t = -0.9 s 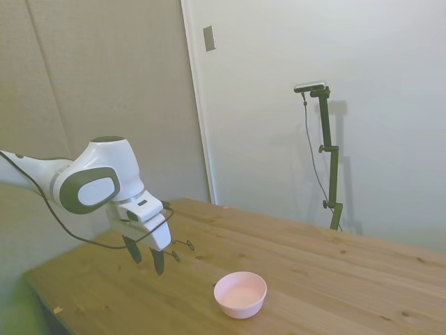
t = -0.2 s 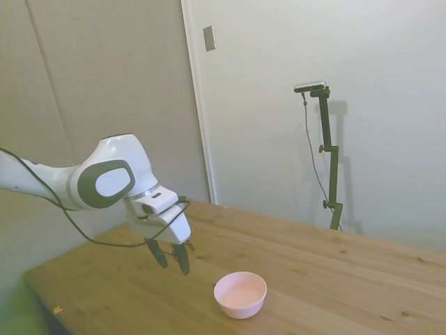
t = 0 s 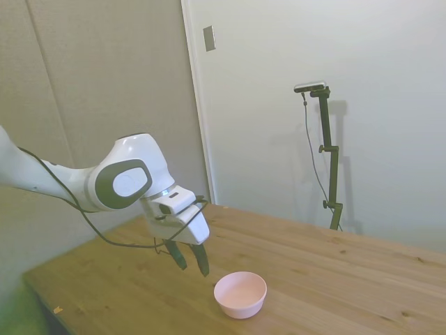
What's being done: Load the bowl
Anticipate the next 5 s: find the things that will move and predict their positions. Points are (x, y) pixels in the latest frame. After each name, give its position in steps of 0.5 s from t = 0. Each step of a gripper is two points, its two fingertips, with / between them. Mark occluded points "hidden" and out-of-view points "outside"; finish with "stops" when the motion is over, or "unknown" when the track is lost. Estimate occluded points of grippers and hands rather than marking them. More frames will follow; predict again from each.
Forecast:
pink bowl: (240, 295) (240, 295) (240, 295) (229, 271) (218, 248) (206, 224) (201, 218) (179, 223) (172, 226) (170, 230) (170, 232)
gripper: (207, 271)/(187, 265) (229, 290)/(209, 283) (241, 291)/(222, 283) (237, 289)/(225, 282) (230, 281)/(225, 278) (211, 230)/(211, 230) (191, 208)/(191, 208) (171, 211)/(171, 211) (165, 213)/(165, 213) (161, 217)/(161, 217) (162, 218)/(162, 218)

